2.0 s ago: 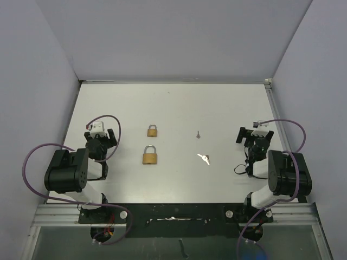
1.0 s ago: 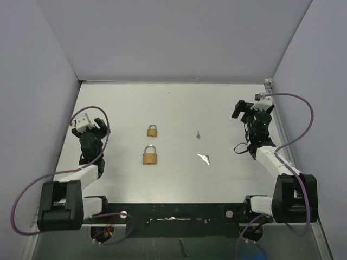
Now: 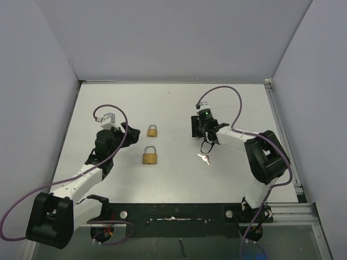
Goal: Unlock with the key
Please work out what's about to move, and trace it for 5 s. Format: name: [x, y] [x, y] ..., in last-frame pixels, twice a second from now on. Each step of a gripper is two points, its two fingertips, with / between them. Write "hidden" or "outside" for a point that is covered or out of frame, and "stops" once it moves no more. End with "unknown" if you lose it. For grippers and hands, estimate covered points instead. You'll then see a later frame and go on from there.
small single silver key: [198, 135] hidden hidden [197, 133] [195, 126] [193, 126] [191, 130] [189, 133] [190, 133] [190, 134] [180, 127]
robot's left gripper: [128, 134]/[139, 131] [128, 134]/[139, 131] [128, 134]/[140, 132] [144, 133]/[153, 134] [164, 134]/[173, 142] [182, 135]/[187, 143] [191, 136]/[195, 142] [191, 133]/[195, 138] [192, 134]/[193, 136] [192, 135]/[192, 136] [185, 131]/[186, 132]
robot's right gripper: [194, 132]/[201, 131] [197, 134]/[201, 133] [198, 135]/[199, 135] [196, 122]/[197, 122] [195, 121]/[196, 121] [193, 120]/[194, 120] [190, 125]/[191, 125] [188, 129]/[188, 128] [189, 130]/[190, 129] [189, 130]/[194, 130] [207, 126]/[217, 124]

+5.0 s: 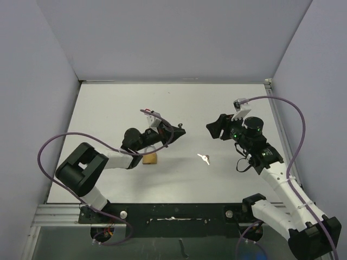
small single silver key: [180, 127] [185, 142] [188, 144] [188, 144] [189, 145] [189, 145] [188, 145] [198, 139] [209, 137] [214, 135] [216, 135]
robot's left gripper: [185, 131]/[185, 132] [188, 150]/[188, 150] [190, 152]/[190, 153] [190, 152]/[190, 153] [191, 153]/[191, 153] [191, 153]/[191, 153] [190, 151]/[191, 154] [172, 137]/[179, 141] [147, 128]/[159, 130] [144, 127]/[157, 129] [145, 133]/[157, 133]
robot's right gripper: [207, 125]/[217, 124] [201, 133]/[208, 128] [193, 138]/[197, 134] [189, 139]/[193, 135] [187, 140]/[190, 137] [187, 143]/[188, 140] [187, 143]/[187, 143] [200, 134]/[201, 134] [211, 134]/[212, 134] [216, 132]/[217, 132] [219, 131]/[220, 132]

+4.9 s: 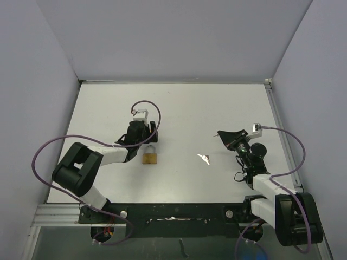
small brass padlock: [152, 131] [152, 131] [153, 131] [160, 132] [156, 126] [155, 128] [155, 127] [155, 127] [155, 127] hidden hidden
robot's left gripper: [145, 133]/[157, 133] [145, 136]/[157, 136] [149, 134]/[160, 134] [159, 136]/[170, 137] [152, 125]/[164, 129] [153, 127]/[162, 133] [153, 126]/[162, 133] [151, 127]/[160, 133] [150, 128]/[159, 134] [152, 128]/[158, 133] [156, 131]/[162, 136]

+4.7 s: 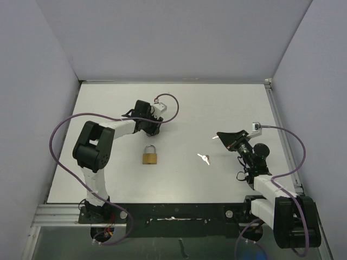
small single silver key: [216, 137] [209, 138] [202, 140] [197, 141] [193, 142] [191, 143] [191, 143] [191, 143] [191, 143] hidden hidden
robot's left gripper: [153, 128]/[158, 132] [175, 135]/[180, 142] [181, 141]/[186, 148] [185, 143]/[190, 151] [185, 144]/[190, 152] [185, 144]/[190, 152] [185, 143]/[190, 151] [185, 142]/[190, 150] [186, 142]/[191, 150] [187, 140]/[192, 148] [188, 137]/[193, 146]
robot's right gripper: [218, 133]/[219, 133] [218, 134]/[218, 134] [206, 135]/[206, 135] [197, 136]/[198, 135] [193, 137]/[194, 137] [191, 139]/[192, 139] [191, 139]/[192, 139] [191, 139]/[192, 139] [191, 139]/[191, 139] [190, 139]/[191, 139] [187, 140]/[194, 138]

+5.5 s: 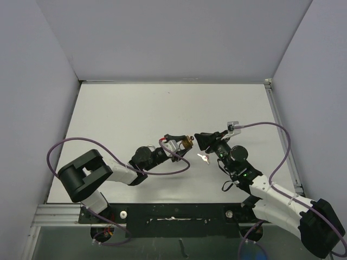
robot's right gripper: [196, 134]/[200, 133] [194, 136]/[198, 135] [195, 134]/[199, 133] [193, 137]/[196, 136] [193, 136]/[194, 136] [192, 136]/[193, 136] [192, 136]/[193, 136] [192, 135]/[192, 135] stops

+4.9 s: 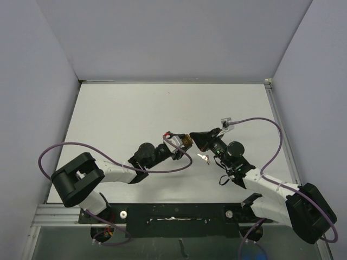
small brass padlock: [186, 141] [187, 137] [187, 137] hidden [181, 122] [183, 123] [182, 125] stops
small single silver key: [191, 136] [191, 133] hidden hidden hidden hidden [187, 120] [187, 120] [183, 116] [182, 116] [184, 118]
robot's left gripper: [186, 136]/[192, 144] [186, 131]/[193, 138] [184, 132]/[191, 139] [187, 128]/[194, 134] [174, 118]/[183, 120] [176, 118]/[184, 119] [178, 119]/[186, 119] [180, 123]/[188, 123] [179, 121]/[186, 121] stops
robot's right gripper: [190, 134]/[191, 133] [191, 128]/[192, 128] [190, 129]/[191, 129] [194, 128]/[199, 130] [209, 126]/[220, 131] [193, 133]/[204, 133] [186, 136]/[195, 134] [184, 135]/[193, 133] [185, 135]/[193, 134] [185, 132]/[195, 132] [184, 131]/[198, 132]

